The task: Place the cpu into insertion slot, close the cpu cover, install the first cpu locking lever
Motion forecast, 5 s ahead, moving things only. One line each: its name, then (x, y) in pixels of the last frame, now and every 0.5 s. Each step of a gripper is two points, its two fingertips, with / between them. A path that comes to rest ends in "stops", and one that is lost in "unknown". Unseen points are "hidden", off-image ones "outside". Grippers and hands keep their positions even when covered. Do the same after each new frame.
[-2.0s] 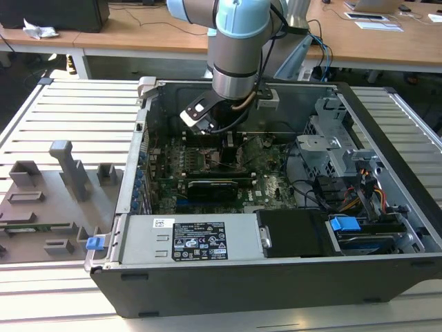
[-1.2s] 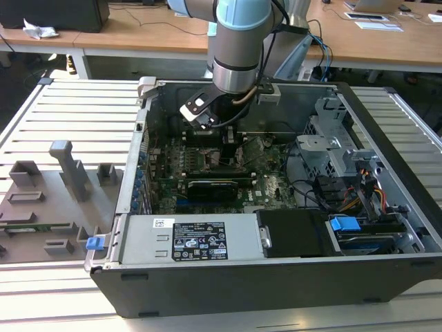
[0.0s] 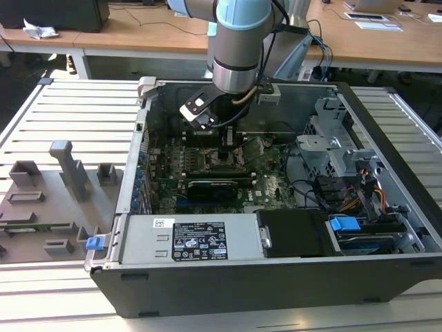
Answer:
gripper: (223, 158)/(223, 158) (220, 158)/(220, 158) (220, 159)/(220, 159) (223, 160)/(223, 159) (227, 159)/(227, 158) (228, 151)/(228, 151) (229, 144)/(229, 144) (230, 136)/(230, 136) (231, 130)/(231, 129) stops

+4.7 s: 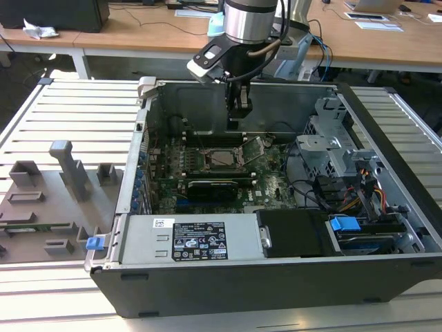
gripper: (231, 129)/(231, 129) (231, 129)/(231, 129) (241, 129)/(241, 129) (254, 129)/(254, 129) (267, 130)/(266, 129) (272, 130)/(272, 130) (277, 130)/(277, 130) (277, 131)/(277, 131) (276, 134)/(276, 134) (275, 137)/(275, 137) (275, 140)/(274, 140)

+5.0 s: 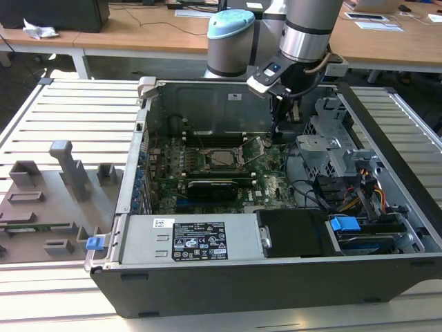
gripper: (275, 140)/(274, 140) (274, 142)/(274, 142) (273, 144)/(273, 144) (273, 146)/(273, 146) (272, 148)/(272, 148) (272, 149)/(272, 149) (270, 150)/(270, 150) (266, 150)/(266, 150) (262, 150)/(262, 150) (260, 150)/(260, 150) (257, 150)/(257, 150)

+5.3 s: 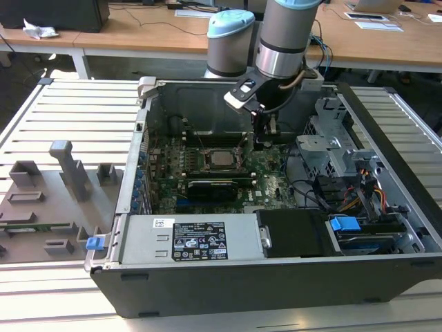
metal CPU cover frame: (243, 147) (242, 147) (241, 147) (241, 147) (240, 147) (239, 147) (239, 147) (238, 147) (235, 148) (225, 156) (222, 158)
thin metal locking lever: (247, 156) (246, 155) (245, 155) (244, 154) (243, 154) (243, 154) (242, 154) (241, 154) (239, 155) (226, 164) (224, 166)
gripper: (256, 150)/(256, 150) (255, 150)/(255, 150) (253, 150)/(253, 150) (252, 150)/(252, 150) (251, 150)/(251, 150) (250, 150)/(250, 150) (249, 150)/(249, 150) (248, 150)/(248, 150) (247, 150)/(247, 150) stops

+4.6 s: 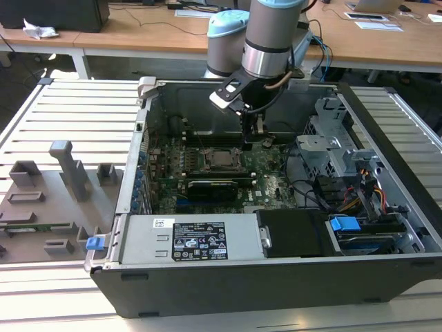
gripper: (245, 150)/(245, 150) (244, 150)/(244, 150) (241, 150)/(241, 150) (238, 150)/(238, 150) (236, 151)/(236, 151) (235, 153)/(235, 152) (228, 155)/(228, 155) (217, 157)/(217, 157) (210, 158)/(209, 158) stops

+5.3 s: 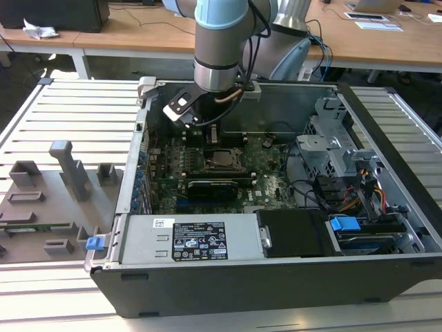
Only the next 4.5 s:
gripper: (208, 156)/(208, 156) (210, 156)/(210, 156) (214, 156)/(214, 156) (214, 154)/(214, 154) (215, 161)/(215, 161) (224, 160)/(224, 160) (226, 156)/(225, 155) (226, 148)/(226, 148) (227, 140)/(227, 140) (227, 139)/(227, 139)

